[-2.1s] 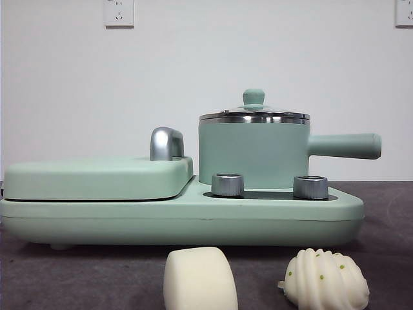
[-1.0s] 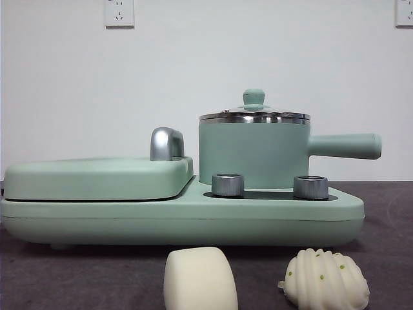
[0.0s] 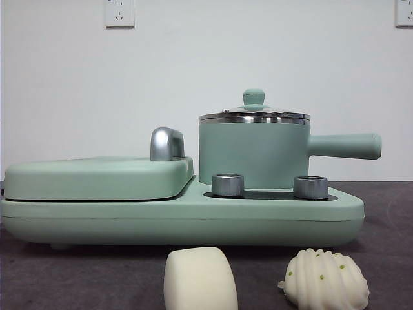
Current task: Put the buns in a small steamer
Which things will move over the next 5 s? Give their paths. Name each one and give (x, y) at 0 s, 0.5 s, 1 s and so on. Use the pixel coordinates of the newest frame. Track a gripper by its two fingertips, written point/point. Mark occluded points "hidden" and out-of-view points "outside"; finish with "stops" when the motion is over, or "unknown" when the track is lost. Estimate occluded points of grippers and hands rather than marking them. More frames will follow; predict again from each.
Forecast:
glass lid with green knob: (254, 110) (254, 110) (254, 110) (254, 110) (254, 110) (254, 110) (254, 110) (254, 110) (231, 85) (200, 51) (152, 51)
left gripper: outside outside (137, 1)/(174, 0) (197, 26)/(238, 0) (210, 88)/(257, 65) (229, 99)/(275, 84) (239, 103)/(270, 96) (244, 105)/(266, 102) (222, 77)/(242, 76) (190, 40)/(210, 38) (143, 39)/(163, 40)

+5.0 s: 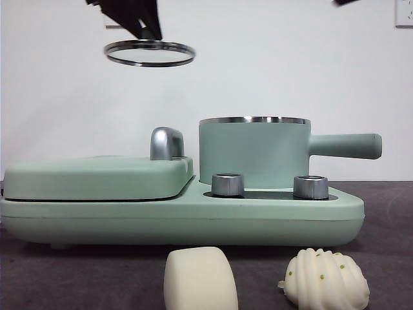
glass lid with green knob: (150, 51) (114, 56) (112, 55) (113, 55) (113, 55) (113, 55) (113, 55) (114, 54) (116, 60) (117, 66) (117, 66)
smooth white bun: (201, 284) (201, 284) (201, 284) (201, 284) (202, 284) (201, 261) (200, 133) (223, 90) (241, 114) hidden hidden
left gripper: (141, 39)/(161, 40) (107, 45)/(126, 46) (105, 44)/(124, 45) (105, 44)/(125, 45) (105, 44)/(125, 45) (105, 44)/(125, 45) (105, 44)/(125, 45) (106, 43)/(125, 44) (108, 49)/(127, 50) (108, 55)/(128, 55) (108, 55)/(128, 56)
right gripper: (274, 0)/(336, 4) (184, 26)/(266, 86) (142, 183)/(250, 202) (136, 266)/(247, 262) (152, 297)/(239, 281) (166, 277)/(228, 255) (173, 137)/(220, 133) (205, 92)/(236, 95) (226, 116)/(252, 117) (230, 134)/(254, 136) (227, 138)/(257, 142)

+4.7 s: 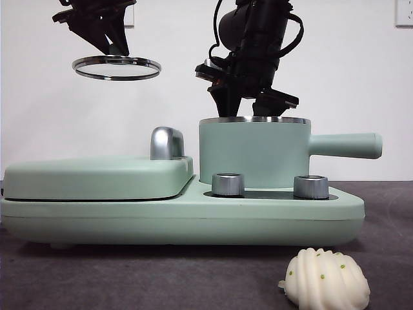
ridged bun with green specks: (325, 282) (325, 282) (325, 282) (325, 282) (325, 282) (325, 282) (325, 282) (325, 282) (325, 282) (328, 282) (316, 181)
right gripper: (230, 139)/(254, 141) (225, 138)/(258, 143) (210, 107)/(245, 117) (214, 47)/(259, 67) (265, 7)/(324, 23) (288, 68)/(361, 87) (297, 188)/(384, 194) (290, 259)/(382, 252) (283, 294)/(366, 279) (295, 301)/(354, 283) (286, 194)/(336, 180)

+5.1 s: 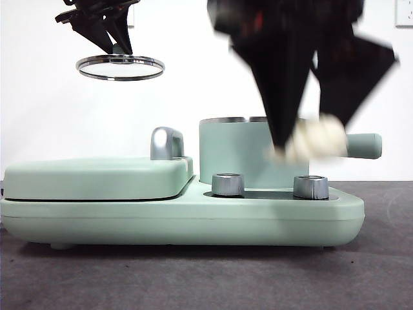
glass lid with green knob: (121, 66) (121, 66) (121, 66) (121, 66) (121, 66) (121, 66) (121, 66) (121, 66) (122, 66) (133, 65) (170, 61)
ridged bun with green specks: (310, 139) (291, 60) (280, 97) (278, 121) hidden hidden hidden hidden hidden hidden hidden
left gripper: (112, 54)/(132, 54) (112, 54)/(132, 54) (112, 54)/(132, 54) (112, 54)/(132, 54) (112, 54)/(132, 54) (112, 54)/(132, 54) (112, 54)/(132, 54) (112, 54)/(132, 54) (113, 54)/(133, 54) (124, 53)/(144, 53) (159, 48)/(180, 47)
right gripper: (279, 150)/(329, 138) (271, 64)/(308, 63) (265, 103)/(293, 100) (264, 130)/(289, 127) (263, 141)/(286, 139) (259, 143)/(290, 142) (256, 140)/(293, 141) (246, 112)/(285, 113) (256, 43)/(297, 52) outside outside

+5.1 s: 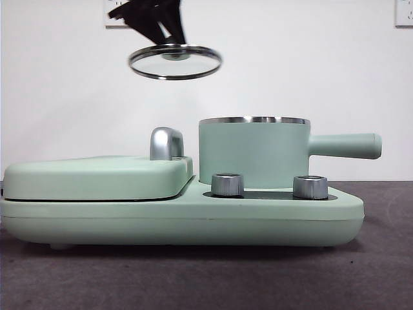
glass lid with green knob: (175, 61) (223, 52) (250, 102) (252, 106) (255, 108) stops
left gripper: (163, 47)/(185, 46) (210, 36)/(232, 33) (238, 89)/(262, 88) (241, 96)/(264, 95) (245, 105)/(265, 102) (243, 104)/(269, 100) (199, 21)/(242, 0) outside outside outside outside

